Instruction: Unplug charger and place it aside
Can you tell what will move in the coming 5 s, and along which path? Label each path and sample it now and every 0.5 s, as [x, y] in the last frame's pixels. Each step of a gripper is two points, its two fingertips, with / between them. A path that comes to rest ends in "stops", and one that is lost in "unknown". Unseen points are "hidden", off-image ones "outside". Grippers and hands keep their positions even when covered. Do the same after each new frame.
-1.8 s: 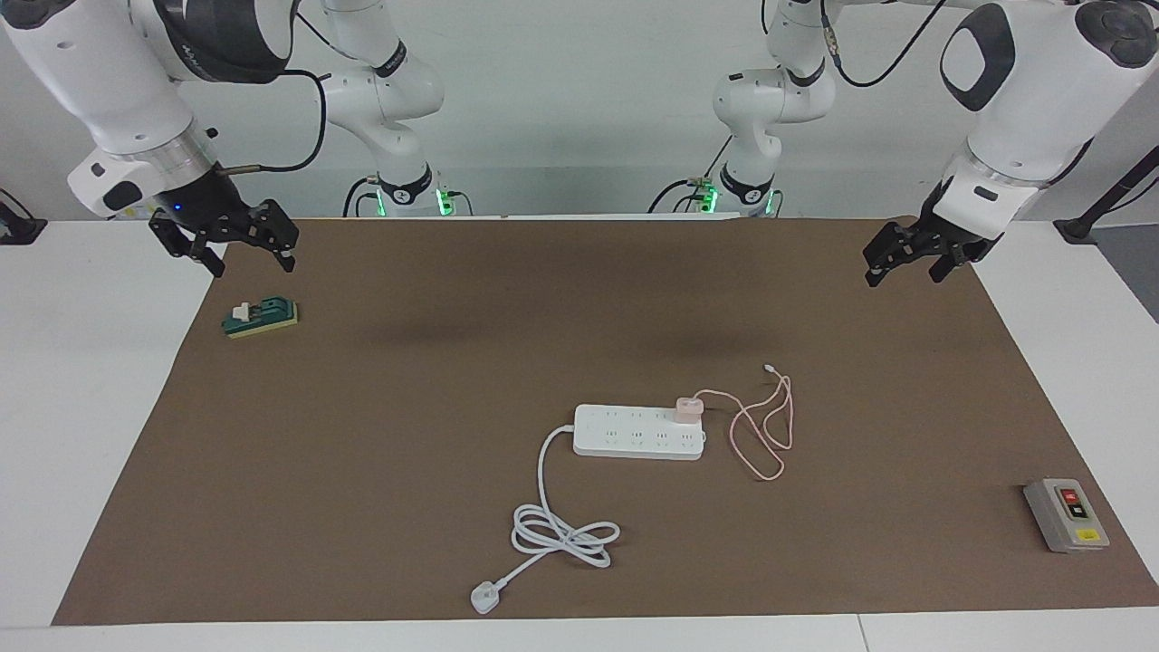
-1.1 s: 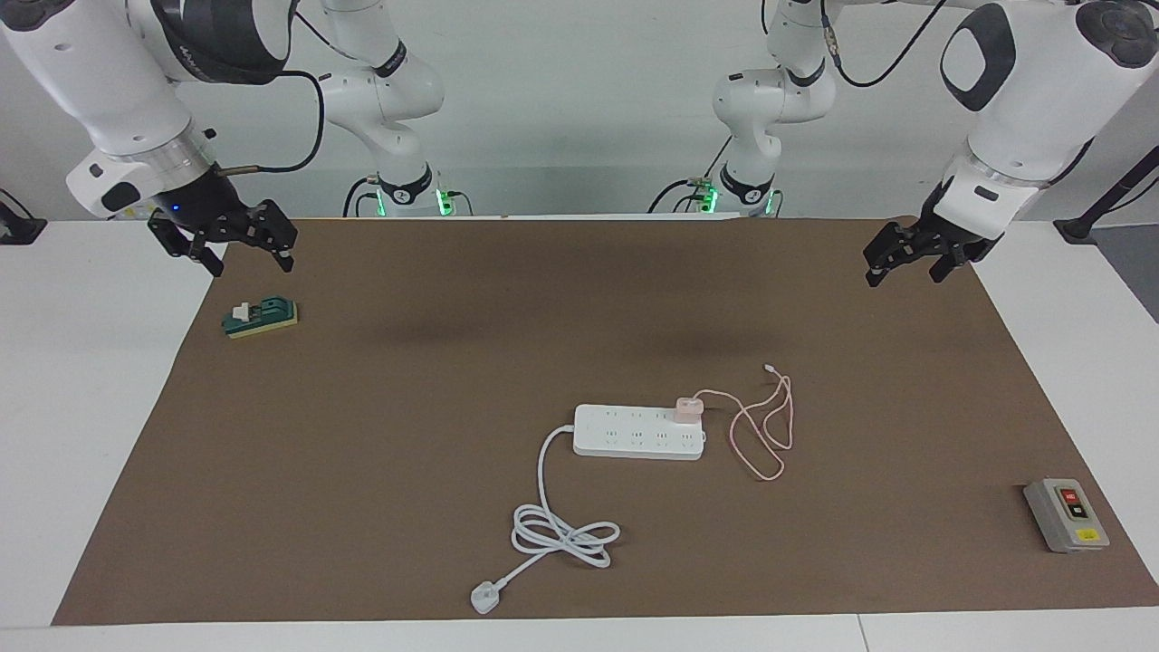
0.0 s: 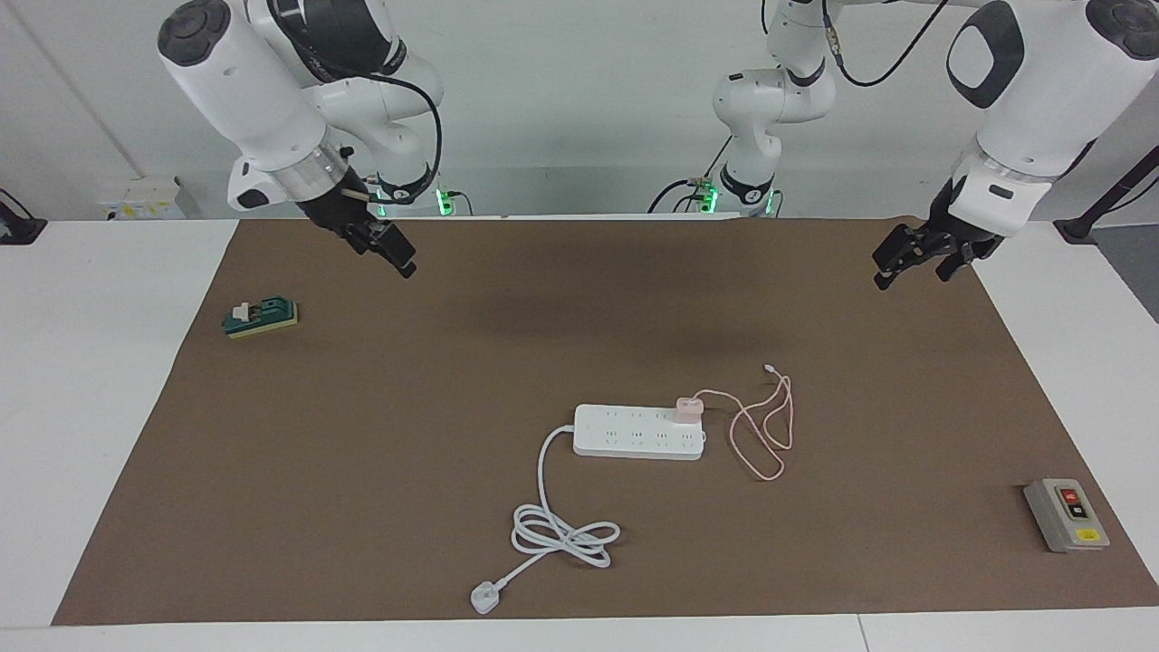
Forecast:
robot's left gripper: [885, 284]/[941, 275] [893, 299]/[926, 269] [881, 310]/[888, 265] [821, 348]/[815, 298] [773, 386]/[761, 335] [724, 413]/[715, 362] [702, 427]/[694, 378] [699, 439]/[692, 391] [686, 436]/[681, 389] [685, 423]/[681, 380] [688, 421]/[684, 379]
robot's right gripper: [369, 251]/[411, 273] [459, 291]/[479, 328] [514, 312]/[519, 357] [551, 349]/[549, 397] [561, 383]/[557, 432] [581, 388]/[583, 435] [594, 395]/[599, 440] [599, 398]/[605, 442] [600, 398]/[607, 441] [594, 406]/[600, 449] [592, 408]/[599, 452]

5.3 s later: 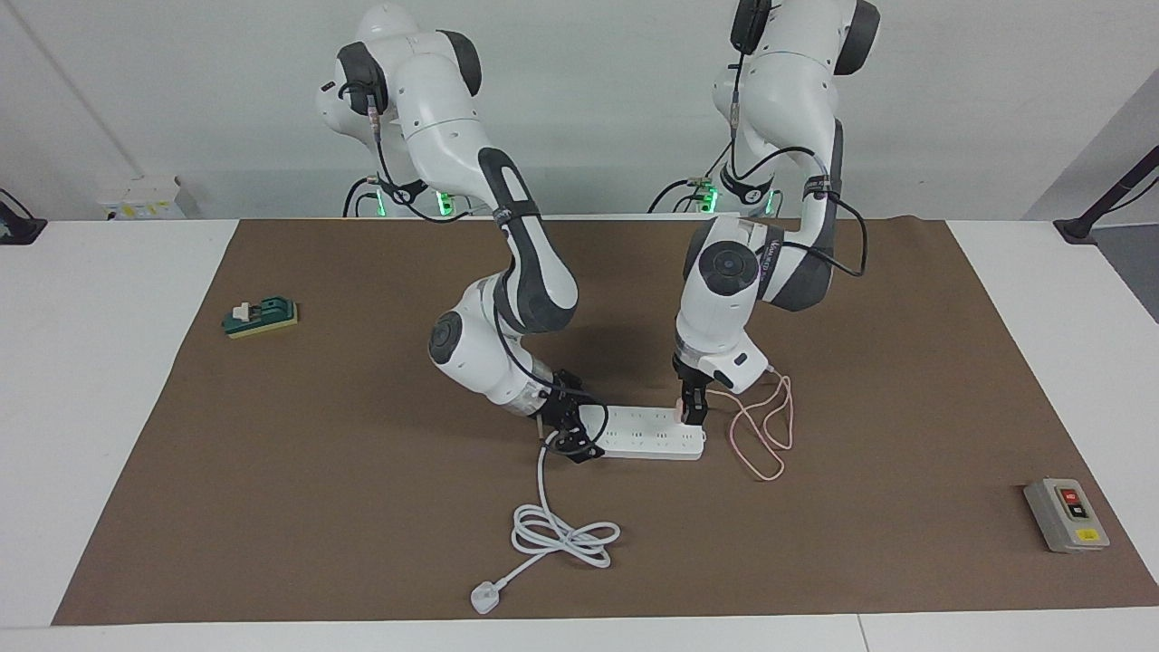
pink charger with cable: [688, 409] [688, 409] [688, 409] [689, 409] [690, 409] [705, 379] [711, 380] [760, 369] [830, 343] [899, 331] [873, 335]
robot's left gripper: [688, 420]/[685, 380] [688, 418]/[685, 385] [688, 418]/[686, 402] [688, 418]/[686, 402] [688, 417]/[687, 401] [706, 387]/[705, 370] [709, 389]/[709, 372] [758, 376]/[762, 359] [824, 345]/[835, 333] [902, 327]/[916, 320] [871, 330]/[886, 329]
robot's right gripper: [593, 409]/[599, 452] [593, 409]/[599, 452] [593, 409]/[599, 452] [593, 409]/[599, 452] [593, 409]/[599, 452] [593, 409]/[599, 452] [593, 409]/[599, 452] [577, 409]/[592, 449] [498, 377]/[520, 416] [373, 307]/[410, 334] [301, 279]/[349, 298]

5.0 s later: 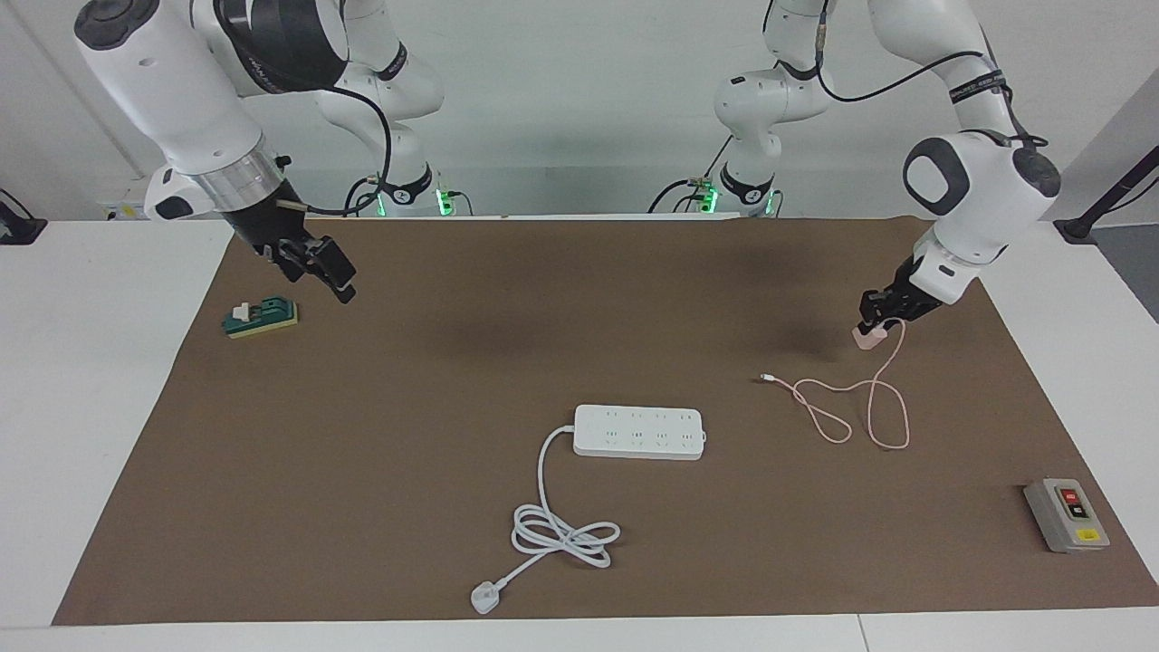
pink charger with cable: [869, 335] [847, 328] [840, 324] [847, 328] [857, 331] stops
robot's left gripper: [866, 331]/[880, 330] [838, 318]/[853, 319] [831, 318]/[853, 319] [850, 287]/[892, 293] [891, 274]/[935, 277] [954, 239]/[998, 226] [948, 231]/[994, 210] [921, 231]/[972, 213] [915, 219]/[966, 203] [897, 224]/[952, 213] [886, 221]/[941, 216]
robot's right gripper: [301, 278]/[349, 297] [304, 262]/[354, 281] [282, 269]/[333, 286] [269, 270]/[319, 288] [240, 271]/[289, 289] [229, 274]/[284, 285] [214, 277]/[273, 281] stops

